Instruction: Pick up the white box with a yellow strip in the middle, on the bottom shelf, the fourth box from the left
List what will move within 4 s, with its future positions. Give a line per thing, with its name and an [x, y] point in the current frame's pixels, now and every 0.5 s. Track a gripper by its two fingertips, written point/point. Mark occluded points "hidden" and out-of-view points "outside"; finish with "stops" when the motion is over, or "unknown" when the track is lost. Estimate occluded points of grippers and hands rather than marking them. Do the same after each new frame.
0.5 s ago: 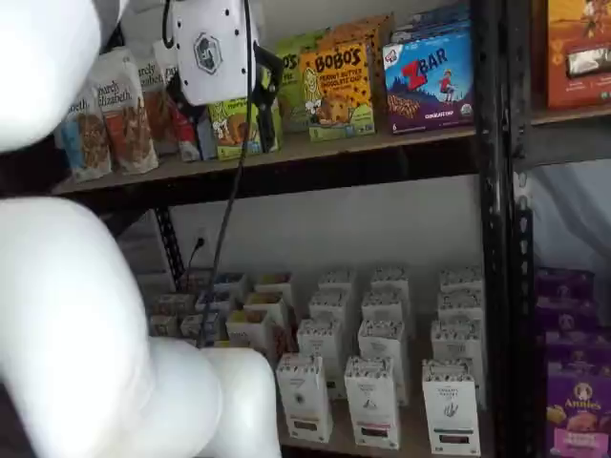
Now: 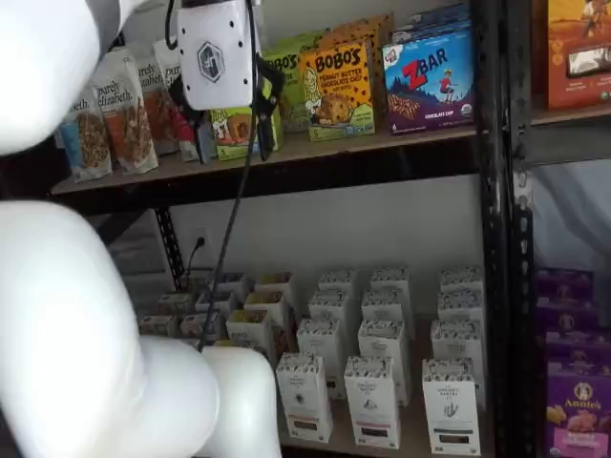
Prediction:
gripper: [209, 149]/[265, 147] [223, 178]/[274, 174] [226, 209]/[274, 207] [228, 240]/[272, 237] [229, 271]/[270, 268] [227, 302]/[265, 299] [228, 327]/[264, 326] [242, 348]/[276, 348] [253, 360]/[287, 362]

